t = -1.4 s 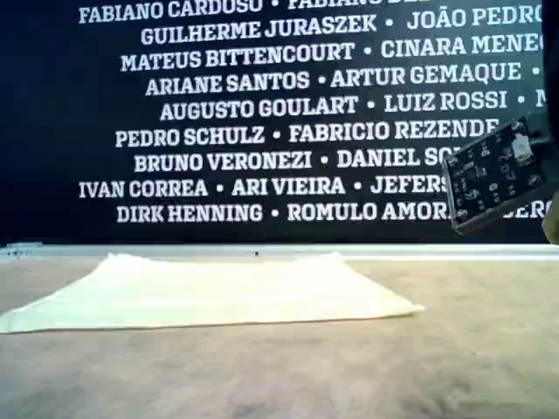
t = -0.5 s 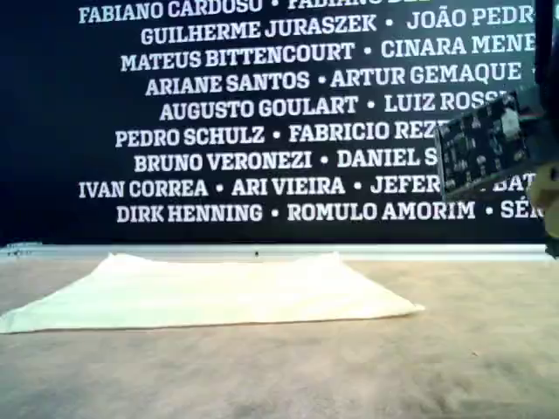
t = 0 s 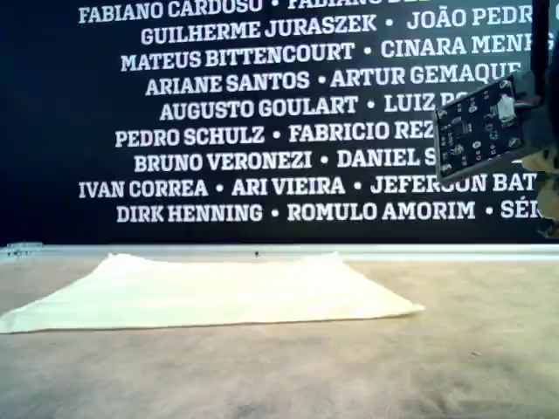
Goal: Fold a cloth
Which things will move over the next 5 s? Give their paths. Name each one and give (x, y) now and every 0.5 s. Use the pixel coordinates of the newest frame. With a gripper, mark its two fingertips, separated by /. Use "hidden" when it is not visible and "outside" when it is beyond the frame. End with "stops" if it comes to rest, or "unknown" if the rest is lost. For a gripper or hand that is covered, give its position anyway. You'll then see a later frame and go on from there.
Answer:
left gripper: outside outside outside (0, 340)/(26, 303) (9, 336)/(43, 299) (20, 329)/(58, 291) (21, 325)/(57, 288) (25, 324)/(58, 288) (30, 323)/(54, 295) (35, 321)/(49, 301) (33, 285)/(43, 268)
right gripper: (550, 237)/(540, 230) (510, 263)/(496, 246) (470, 288)/(453, 262) (441, 313)/(424, 286) (429, 322)/(413, 295) (415, 320)/(401, 294) (392, 316)/(379, 289) (388, 313)/(376, 288) (387, 313)/(378, 294) (387, 313)/(380, 300) (400, 288)/(393, 276)

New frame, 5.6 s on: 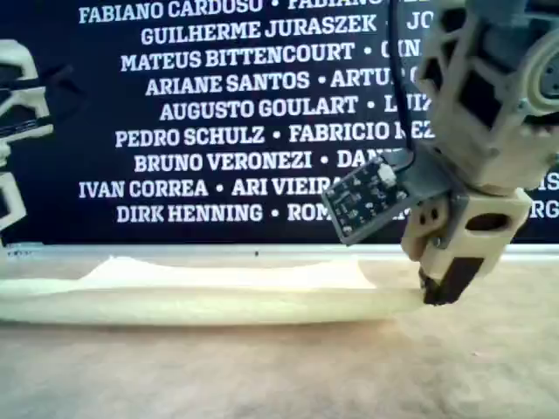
pale yellow cloth: (206, 297) (201, 294) (212, 285) (202, 268) (203, 269) (200, 267) (202, 270) (202, 277) stops
left gripper: (0, 301)/(0, 285) (0, 301)/(0, 285) (38, 260)/(45, 247) (69, 253)/(74, 243) (100, 244)/(104, 235) (93, 252)/(98, 242) (99, 249)/(107, 235) (92, 239)/(100, 220) (66, 190)/(77, 173) outside outside
right gripper: (432, 303)/(425, 291) (429, 282)/(422, 270) (401, 241)/(395, 231) (357, 230)/(352, 223) (349, 240)/(344, 233) (368, 254)/(360, 247) (376, 256)/(364, 245) (398, 232)/(389, 221) (403, 135)/(393, 122) outside (510, 55)/(501, 42)

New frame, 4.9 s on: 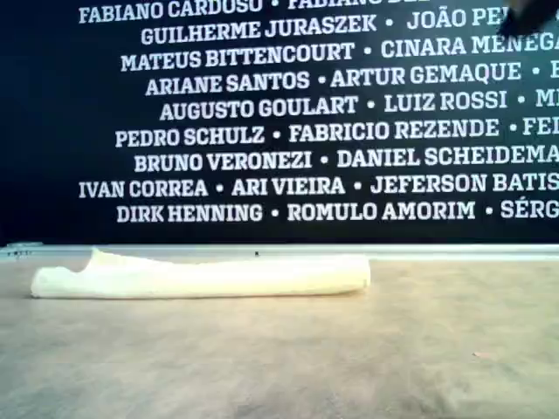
left gripper: outside outside outside outside (0, 278)/(29, 236) (19, 282)/(46, 242) (38, 293)/(64, 255) (54, 295)/(79, 259) (67, 292)/(85, 264) (69, 292)/(79, 274) (54, 299)/(63, 281)
right gripper: (511, 35)/(502, 22) (506, 134)/(494, 124) (491, 220)/(478, 210) (438, 253)/(424, 233) (385, 286)/(371, 257) (356, 281)/(343, 248) (348, 282)/(335, 251) (346, 295)/(334, 264) (342, 283)/(332, 260) (339, 273)/(333, 262) (353, 289)/(348, 278)

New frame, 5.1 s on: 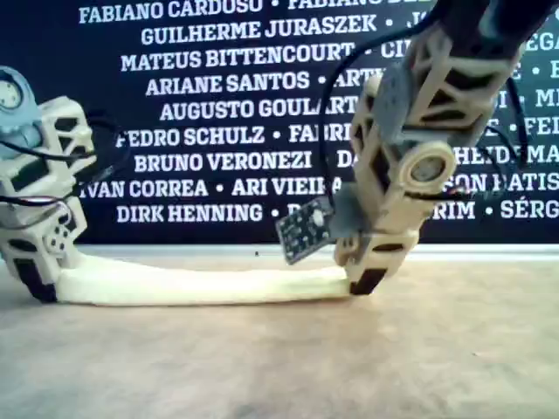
pale yellow cloth: (204, 285) (211, 277) (208, 286) (202, 300) (206, 312) (218, 314) stops
left gripper: (50, 300)/(59, 283) (50, 273)/(59, 258) (33, 282)/(40, 265) (12, 300)/(15, 279) (0, 314)/(1, 284) outside outside outside outside outside outside
right gripper: (356, 293)/(351, 282) (385, 287)/(380, 276) (406, 289)/(400, 277) (425, 292)/(417, 279) (441, 300)/(429, 282) (453, 244)/(443, 234) (489, 175)/(479, 166) (499, 209)/(488, 200) (496, 309)/(473, 277) (484, 353)/(455, 311) (444, 348)/(419, 308)

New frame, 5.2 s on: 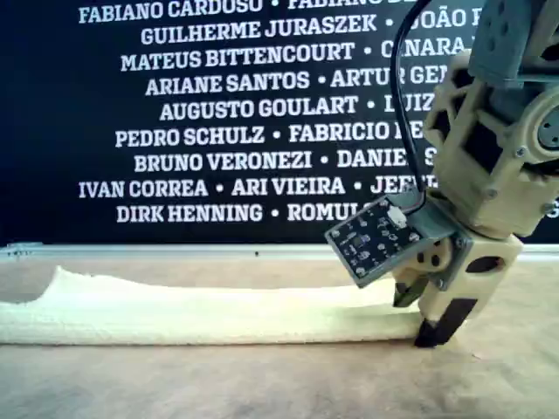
pale yellow cloth: (220, 314) (220, 314) (207, 305) (193, 296) (156, 296) (118, 305) (115, 305) (111, 305) stops
right gripper: (422, 345)/(398, 306) (418, 341)/(409, 315) (351, 286)/(344, 267) (285, 230)/(279, 219) (167, 246)/(159, 236) (52, 278)/(43, 269) (45, 245)/(33, 235) (38, 211)/(24, 202) (124, 172)/(111, 163) (273, 130)/(261, 120) (419, 113)/(408, 103)

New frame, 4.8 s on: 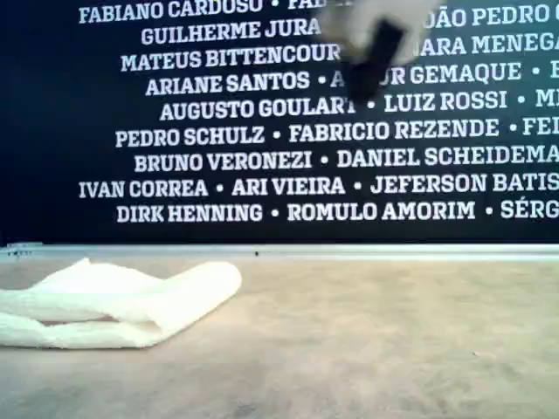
right gripper: (362, 105)/(352, 94) (504, 125)/(493, 116) (521, 185)/(509, 175) (522, 228)/(511, 218) (557, 231)/(548, 223) outside outside outside outside outside outside

